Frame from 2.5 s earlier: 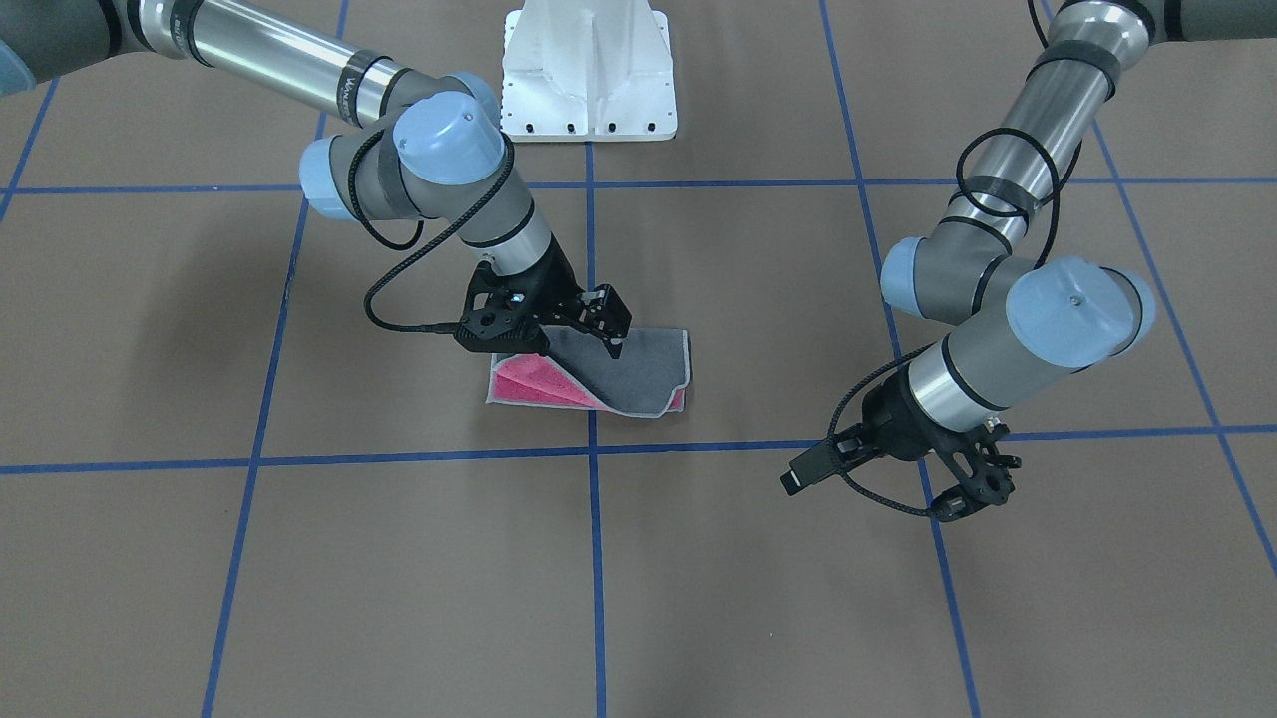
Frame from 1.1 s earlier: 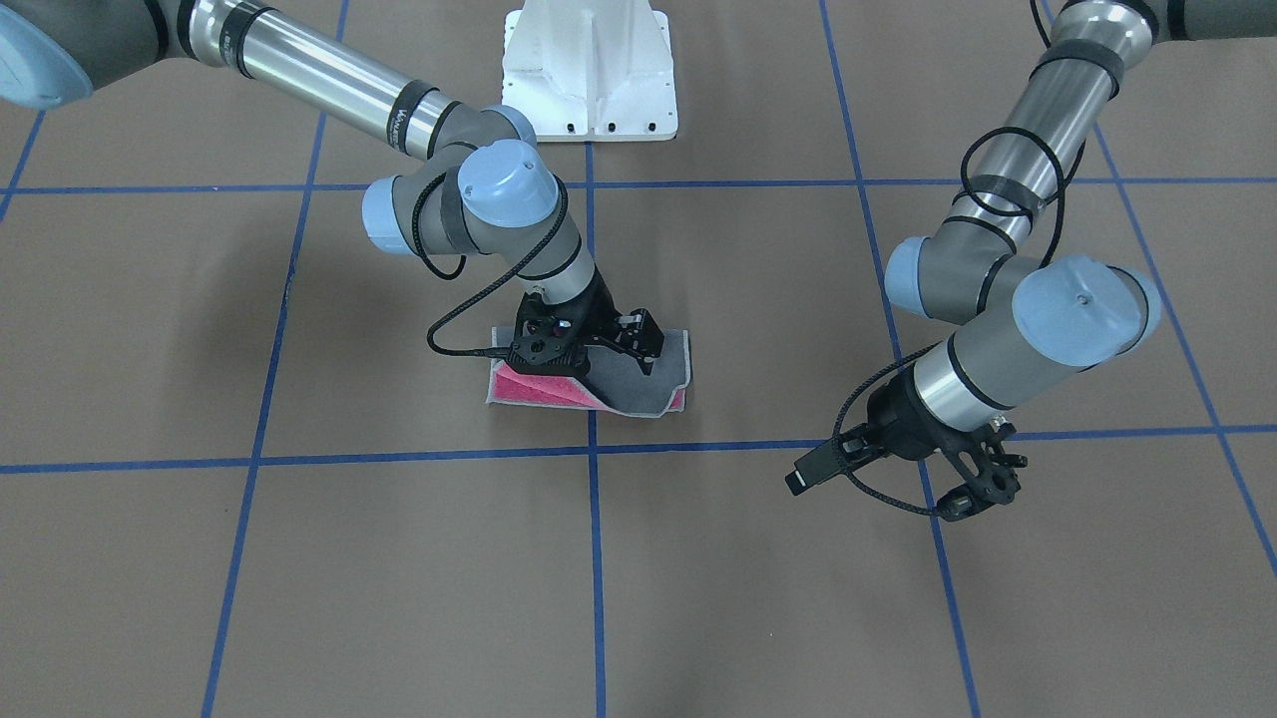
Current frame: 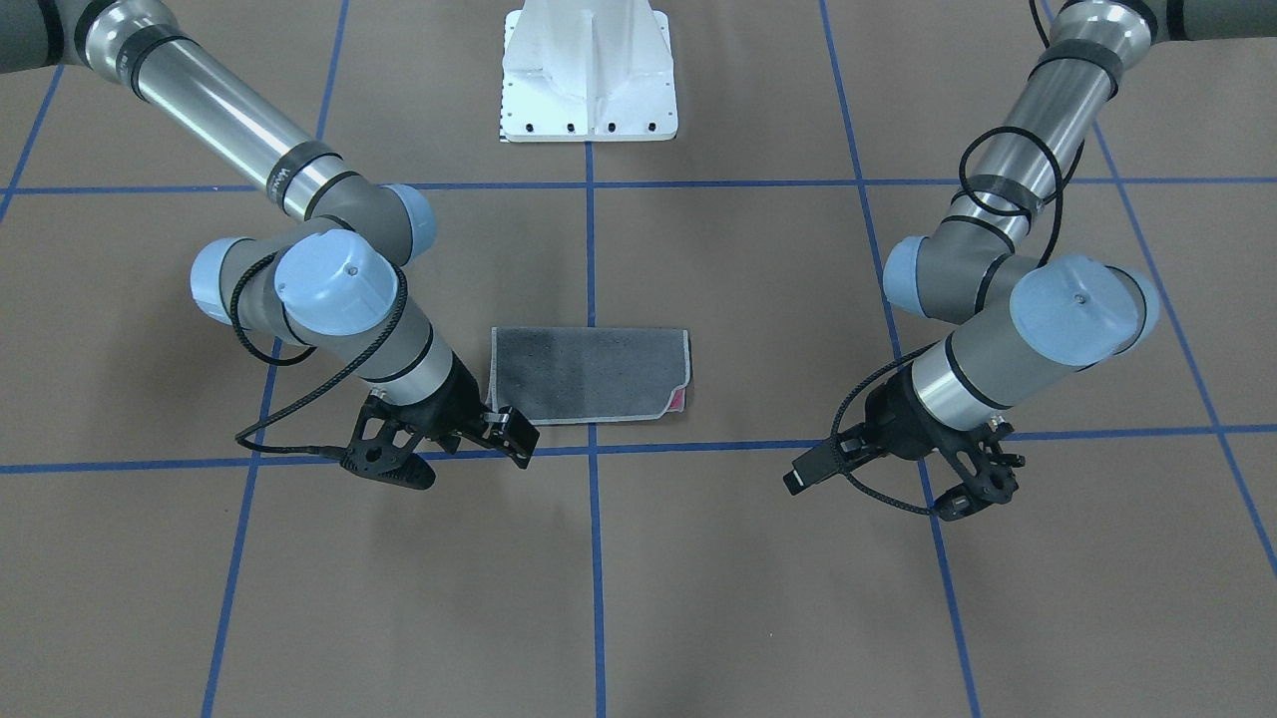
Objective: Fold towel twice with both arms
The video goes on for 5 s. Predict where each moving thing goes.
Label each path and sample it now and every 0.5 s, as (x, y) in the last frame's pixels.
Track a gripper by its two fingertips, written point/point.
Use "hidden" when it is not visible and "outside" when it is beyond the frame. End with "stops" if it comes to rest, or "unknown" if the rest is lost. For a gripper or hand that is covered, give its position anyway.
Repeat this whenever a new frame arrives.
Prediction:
grey and pink towel: (589, 375) (589, 375) (589, 375) (589, 375) (589, 375) (589, 375) (589, 375) (586, 362) (583, 349) (587, 333) (612, 311)
robot's left gripper: (843, 465)/(791, 486) (843, 465)/(791, 486) (847, 465)/(796, 486) (852, 464)/(801, 485) (855, 463)/(804, 484) (856, 463)/(805, 483) (861, 462)/(810, 481) (861, 462)/(810, 481) (861, 462)/(809, 481) (865, 464)/(814, 483) (871, 464)/(820, 484)
robot's right gripper: (528, 462)/(461, 449) (520, 444)/(455, 432) (505, 368)/(441, 357) (529, 327)/(466, 315) (528, 328)/(474, 318) (528, 350)/(481, 340) (529, 352)/(492, 344) (511, 349)/(508, 348) (504, 326)/(503, 326) (547, 260)/(546, 260) (627, 211)/(627, 211)

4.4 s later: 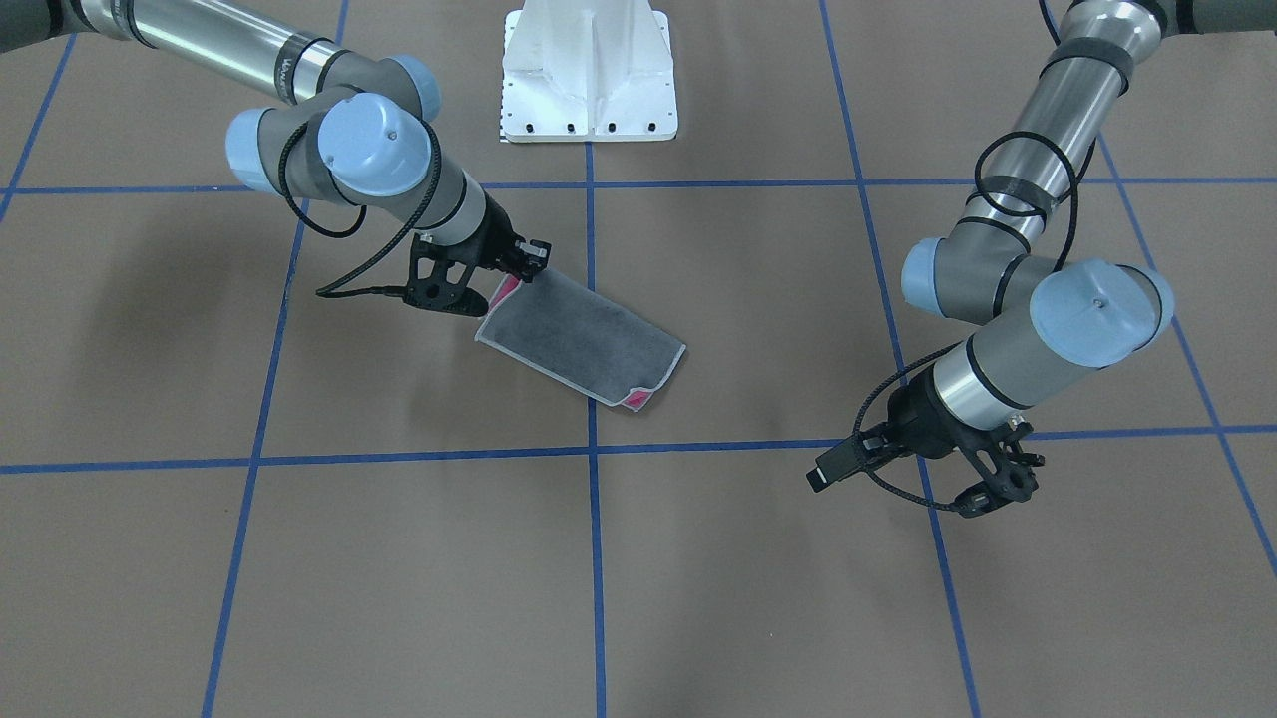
grey and pink towel: (581, 339) (605, 317) (629, 295) (641, 285) (641, 285) (641, 285) (641, 285) (641, 285) (635, 292) (625, 307) (625, 307)
robot's left gripper: (864, 464)/(813, 483) (870, 464)/(819, 484) (873, 464)/(822, 484) (873, 465)/(822, 484) (872, 465)/(822, 484) (873, 465)/(822, 484) (874, 463)/(824, 483) (876, 462)/(826, 482) (874, 461)/(824, 481) (856, 440)/(807, 455) (771, 348)/(725, 361)
robot's right gripper: (527, 281)/(527, 281) (609, 216)/(608, 216) (658, 216)/(656, 216) (682, 214)/(637, 216) (688, 241)/(623, 244) (686, 301)/(624, 306) (673, 328)/(610, 332) (656, 353)/(593, 354) (637, 381)/(572, 379) (552, 426)/(486, 421) (416, 466)/(349, 459)

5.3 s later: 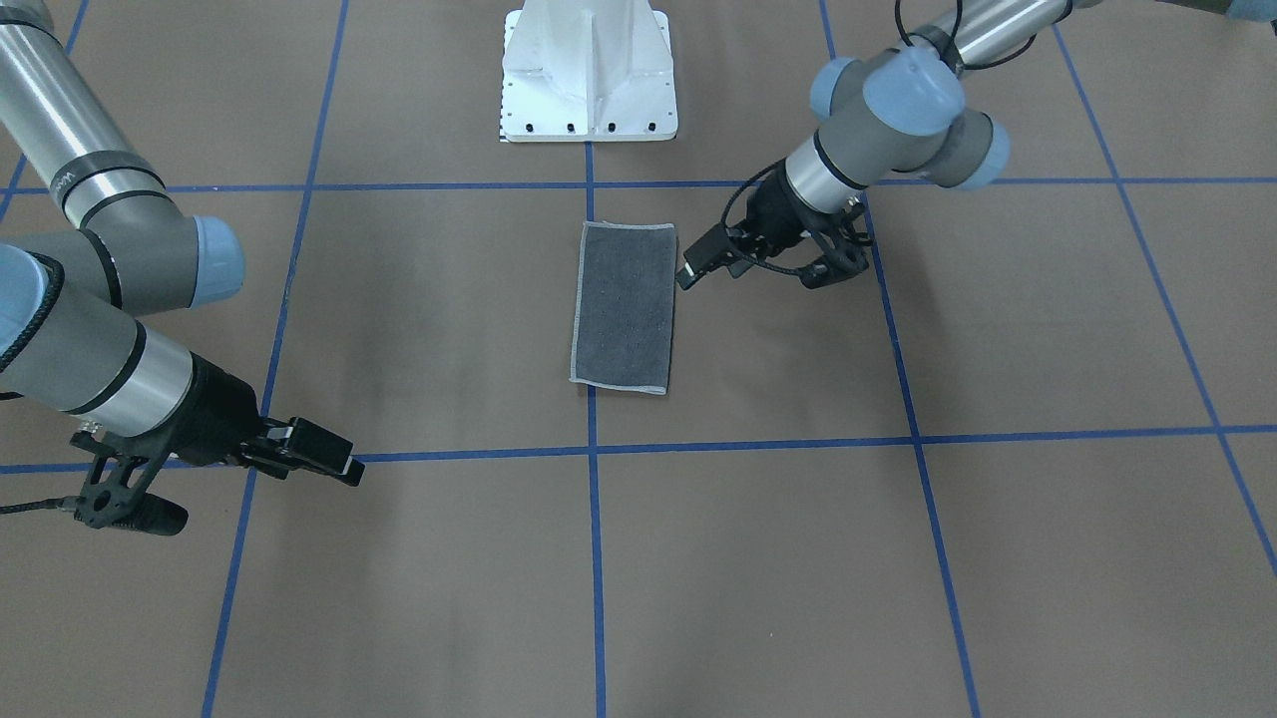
grey and pink towel: (625, 307) (625, 307) (625, 307) (624, 307) (623, 307) (621, 306) (619, 309) (621, 324) (627, 342) (632, 356) (638, 363)
robot's left gripper: (731, 281)/(685, 292) (689, 228)/(642, 234) (684, 226)/(638, 232) (674, 234)/(640, 239) (664, 236)/(644, 239) (639, 230)/(638, 230) (606, 238)/(605, 238) (607, 309)/(605, 310) (632, 350)/(631, 351) (639, 356)/(637, 356) (655, 371)/(654, 372)

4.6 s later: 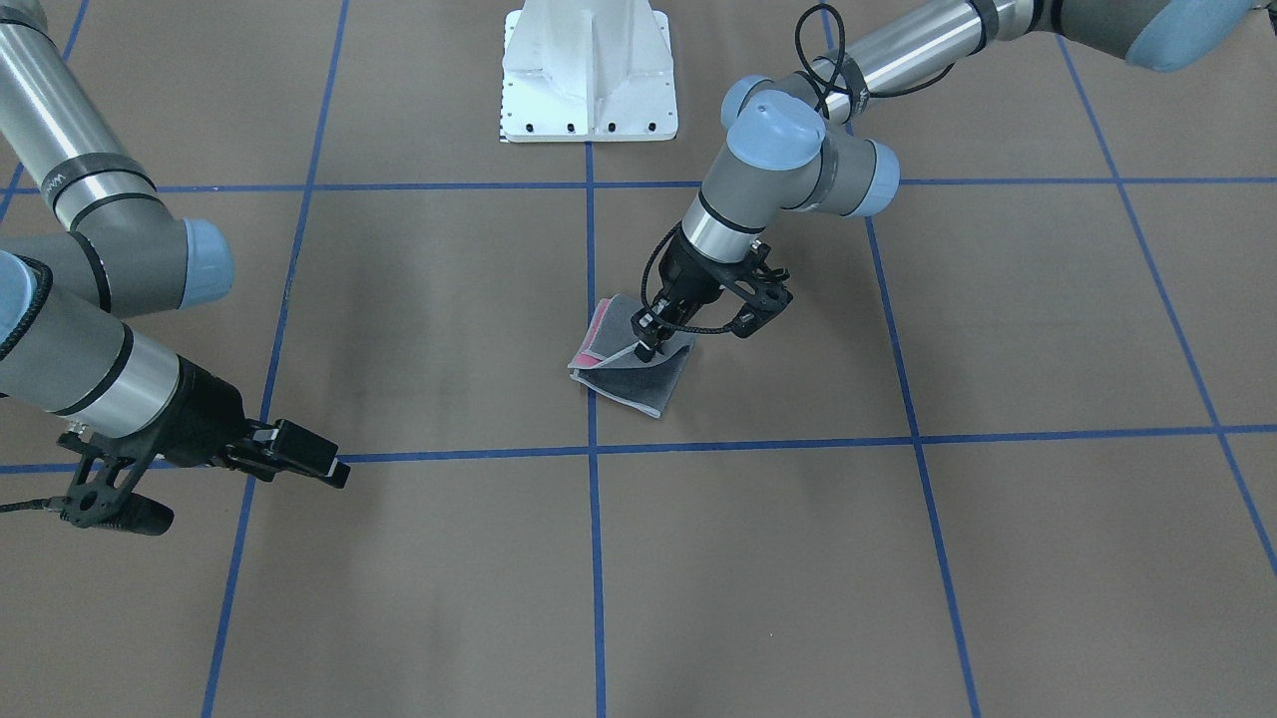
grey and pink towel: (632, 357) (640, 365) (647, 373) (654, 375) (662, 375) stops
robot's left gripper: (641, 357)/(639, 358) (660, 377)/(659, 378) (669, 392)/(668, 393) (675, 401)/(669, 406) (694, 392)/(662, 419) (692, 396)/(657, 427) (693, 428)/(658, 462) (702, 445)/(667, 481) (670, 424)/(632, 460) (650, 380)/(613, 416) (647, 360)/(610, 394)

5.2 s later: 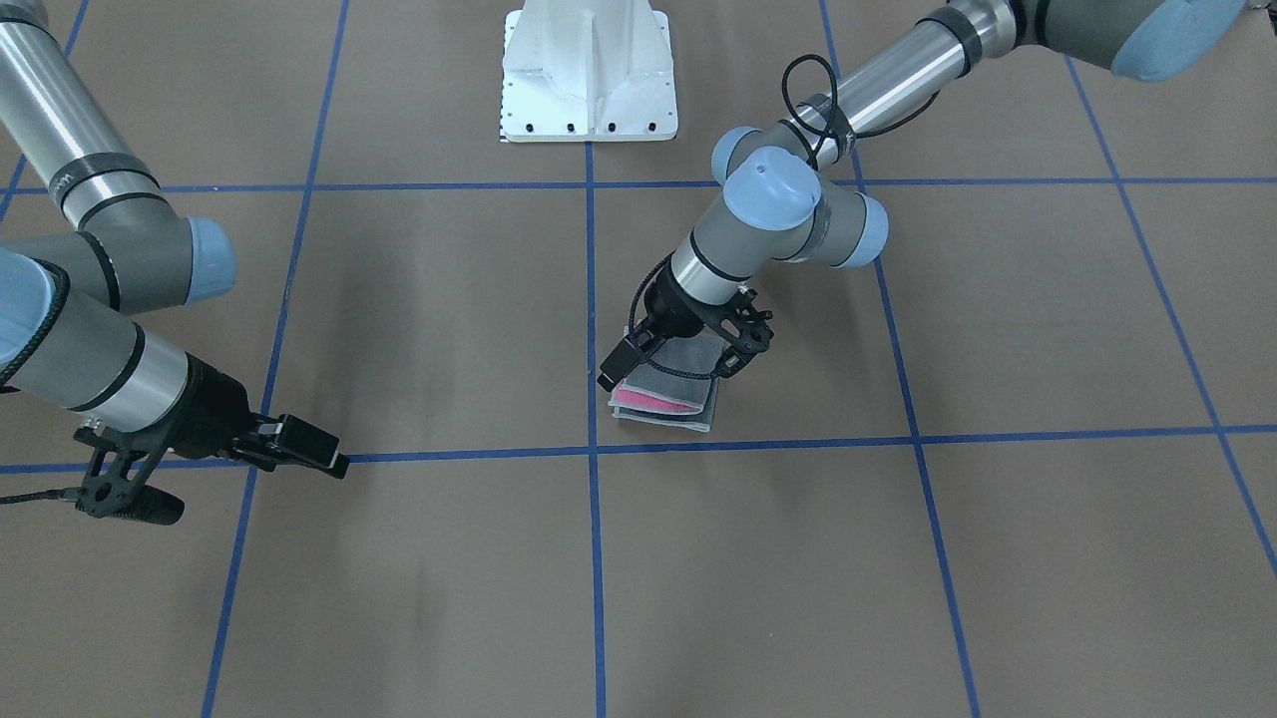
robot's left gripper: (643, 355)/(605, 388) (657, 351)/(616, 381) (819, 425)/(771, 448) (1046, 460)/(976, 478) (1213, 434)/(1125, 434) (1239, 390)/(1154, 384) outside/(1214, 346) outside outside stops
robot's right gripper: (345, 471)/(280, 466) (329, 475)/(264, 469) (221, 498)/(146, 503) (48, 517)/outside outside outside outside outside outside outside outside

